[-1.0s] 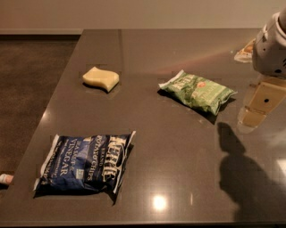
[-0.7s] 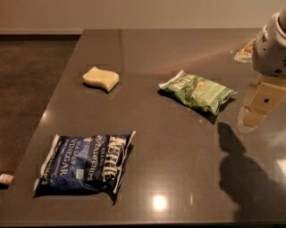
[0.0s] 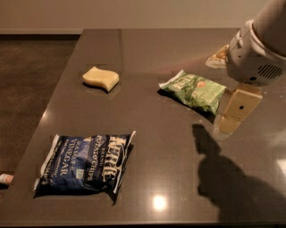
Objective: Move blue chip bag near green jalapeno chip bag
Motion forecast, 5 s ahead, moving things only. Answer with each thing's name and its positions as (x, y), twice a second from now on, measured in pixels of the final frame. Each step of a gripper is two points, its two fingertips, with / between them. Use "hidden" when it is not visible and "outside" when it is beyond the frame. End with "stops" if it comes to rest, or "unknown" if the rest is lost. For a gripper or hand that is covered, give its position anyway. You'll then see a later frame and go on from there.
blue chip bag: (84, 163) (84, 163) (84, 163) (84, 163) (84, 163) (84, 162) (83, 159) (100, 144) (126, 122) (147, 102) (164, 96)
robot gripper: (219, 136)/(207, 64) (190, 145)/(173, 72) (161, 157)/(139, 82) (142, 174)/(116, 101) (129, 187)/(103, 116) (124, 186)/(103, 125) (119, 176)/(109, 140) (130, 151)/(126, 139) (150, 114)/(146, 108) (168, 96)/(164, 91) (185, 90)/(181, 85)

